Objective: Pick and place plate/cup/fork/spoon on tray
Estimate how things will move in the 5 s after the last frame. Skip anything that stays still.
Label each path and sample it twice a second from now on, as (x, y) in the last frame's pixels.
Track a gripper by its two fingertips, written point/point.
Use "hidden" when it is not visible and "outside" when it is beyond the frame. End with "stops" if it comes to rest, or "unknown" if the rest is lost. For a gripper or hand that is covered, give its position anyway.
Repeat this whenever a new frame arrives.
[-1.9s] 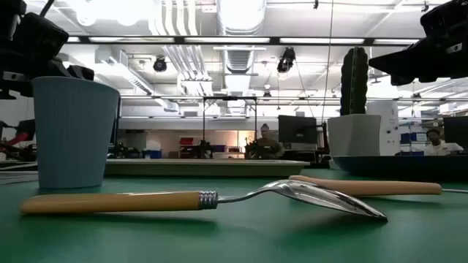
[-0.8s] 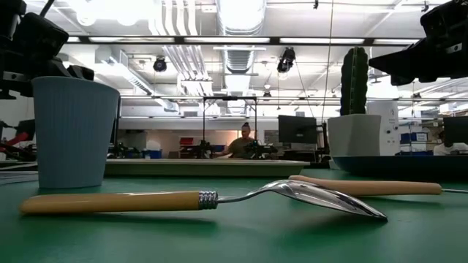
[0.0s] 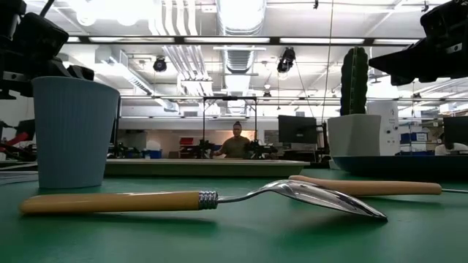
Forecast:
robot's left gripper: (104, 100)/(103, 100) (104, 100)/(103, 100) (108, 84)/(107, 84) outside outside outside stops
robot's right gripper: (369, 83)/(369, 83) (369, 83)/(369, 83) (370, 82)/(370, 82) (366, 72)/(366, 72) (353, 54)/(353, 54) (308, 26)/(308, 26) (237, 23)/(237, 24) (172, 11)/(172, 11) (123, 26)/(123, 26) (99, 56)/(101, 59) (103, 78)/(117, 86)

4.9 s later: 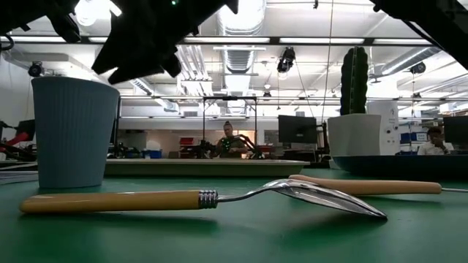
blue ribbed cup: (75, 131) (75, 131) (87, 130) (134, 136) (181, 142) (181, 144) (181, 144) (178, 144) (172, 144) (166, 144) (162, 144)
robot's right gripper: (102, 72)/(116, 81) (100, 97)/(115, 108) (107, 101)/(108, 101) (154, 77)/(154, 77) (190, 127)/(190, 127) (188, 126)/(191, 128) (203, 105)/(207, 107) (199, 140)/(199, 140) (184, 139)/(184, 139) (180, 139)/(180, 139) (179, 139)/(179, 139)

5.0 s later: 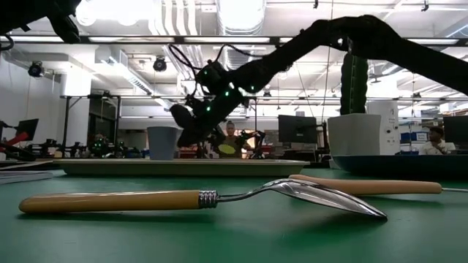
dark blue plate: (408, 167) (408, 167) (408, 167) (408, 167) (408, 167) (408, 167) (406, 163) (367, 130) (313, 98) (270, 123) (227, 149)
robot's right gripper: (179, 139)/(179, 139) (186, 83)/(186, 83) (224, 65)/(224, 65) (347, 113)/(347, 113) (358, 156)/(364, 155) (353, 183)/(361, 181) (356, 176)/(357, 175) (338, 125)/(339, 125) (282, 75)/(282, 75) (230, 122)/(230, 122) (209, 149)/(210, 149)

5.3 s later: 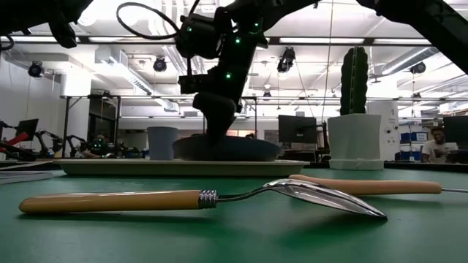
dark blue plate: (226, 149) (228, 159) stops
metal spoon with yellow handle: (203, 200) (203, 200) (203, 200) (203, 200) (203, 200) (203, 200) (203, 200) (203, 200) (203, 200) (203, 200) (199, 173)
robot's left gripper: outside outside outside outside outside outside outside (168, 54)/(168, 52) (204, 117)/(203, 115) (189, 149)/(180, 135) (196, 207)/(185, 212)
robot's right gripper: (208, 150)/(208, 150) (212, 157)/(213, 156) (218, 128)/(221, 127) (244, 68)/(243, 74) (294, 56)/(291, 62) (326, 40)/(322, 44) (338, 16)/(333, 20) (342, 9)/(336, 15) stops

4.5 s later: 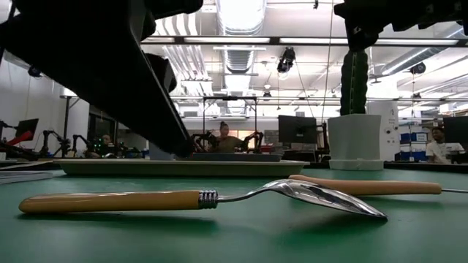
metal spoon with yellow handle: (203, 200) (199, 173) (195, 145) (207, 44) hidden hidden hidden hidden hidden (300, 13) (328, 39)
robot's left gripper: (189, 149)/(180, 135) (196, 207)/(185, 212) (176, 209)/(173, 210) outside outside outside outside outside outside outside outside
robot's right gripper: (341, 9)/(336, 14) (341, 10)/(336, 14) (341, 10)/(336, 15) (341, 11)/(336, 16) outside outside outside outside outside outside (308, 16)/(308, 16)

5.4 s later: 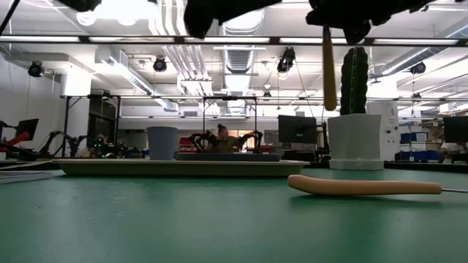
metal spoon with yellow handle: (328, 45) (302, 52) (279, 57) (268, 56) (263, 55) (267, 58) (271, 60) (270, 61) (245, 66) (204, 74) (164, 83)
robot's left gripper: outside (257, 20)/(272, 8) (235, 28)/(250, 23) (250, 49)/(266, 43) (253, 63)/(260, 61) (258, 55)/(258, 55) (266, 56)/(274, 51) (263, 63)/(276, 57) (269, 61)/(271, 60) (247, 66)/(249, 64) (168, 84)/(170, 84)
robot's right gripper: (307, 26)/(307, 26) (286, 32)/(286, 32) (266, 43)/(266, 43) (259, 48)/(259, 48) (260, 41)/(260, 41) (260, 41)/(260, 42) (259, 43)/(259, 44) (261, 46)/(261, 47) (261, 50)/(262, 50) (264, 42)/(268, 54) (294, 27)/(298, 38)

